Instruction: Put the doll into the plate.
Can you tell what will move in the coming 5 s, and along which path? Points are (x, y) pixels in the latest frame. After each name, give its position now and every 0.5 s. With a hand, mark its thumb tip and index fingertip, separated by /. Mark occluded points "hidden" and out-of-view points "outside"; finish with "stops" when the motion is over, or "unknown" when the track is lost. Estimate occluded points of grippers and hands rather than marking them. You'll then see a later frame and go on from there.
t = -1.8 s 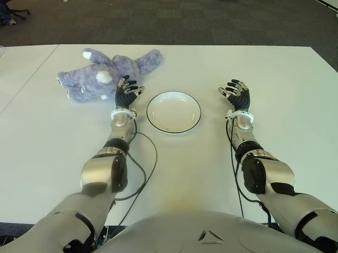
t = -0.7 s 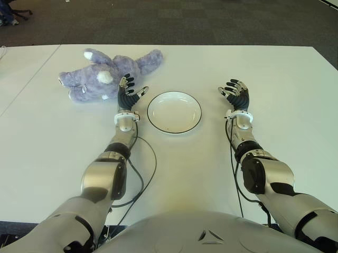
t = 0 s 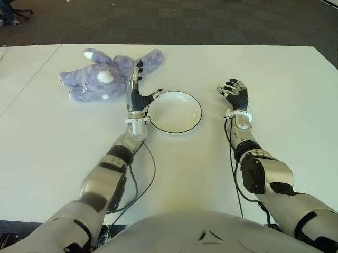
purple plush bunny: (107, 75) (107, 75) (107, 75) (107, 75) (107, 75) (107, 75) (109, 75) (110, 73) (107, 72) (96, 73) (76, 75)
left robot hand: (162, 90)/(142, 62) (161, 91)/(138, 60) (152, 92)/(131, 57) (137, 78)/(119, 43) (124, 72)/(107, 36) (120, 75)/(111, 41) (120, 88)/(118, 59) (116, 95)/(116, 72) (114, 95)/(112, 73) (106, 96)/(104, 72) (88, 95)/(91, 77)

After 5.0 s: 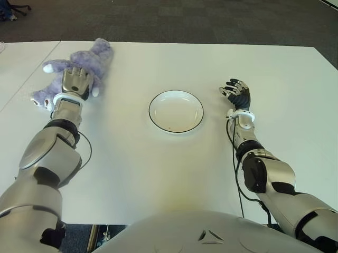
purple plush bunny: (76, 75) (68, 79) (66, 81) (85, 79) (106, 77) (131, 78) (135, 82) (134, 83) (137, 83) (144, 84) (160, 92)
left robot hand: (88, 95)/(91, 77) (86, 96)/(88, 80) (87, 96)/(88, 80) (102, 91)/(104, 73) (120, 87)/(124, 66) (140, 89)/(148, 66) (146, 90)/(155, 65) (145, 90)/(155, 64) (149, 91)/(160, 65) (157, 93)/(170, 69) (171, 102)/(186, 80)

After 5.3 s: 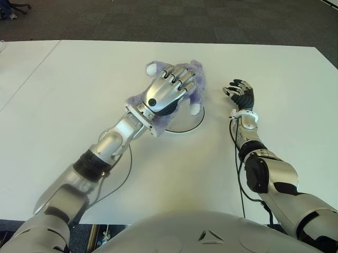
purple plush bunny: (169, 95) (177, 98) stops
left robot hand: (178, 105)/(194, 84) (184, 111)/(201, 91) (183, 113)/(196, 94) (183, 116)/(194, 98) (187, 120)/(194, 95) (193, 125)/(195, 88) (189, 116)/(189, 76) (178, 98)/(175, 50) (143, 66)/(118, 4) (121, 58)/(86, 1) (95, 41)/(51, 4)

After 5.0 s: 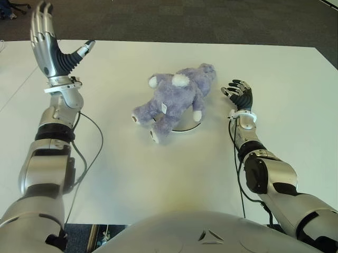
left robot hand: (95, 41)/(51, 4) (128, 76)/(105, 54) (141, 85)/(125, 73) (139, 83)/(123, 73) (133, 81)/(117, 74) (136, 81)/(120, 74) (144, 82)/(128, 75) stops

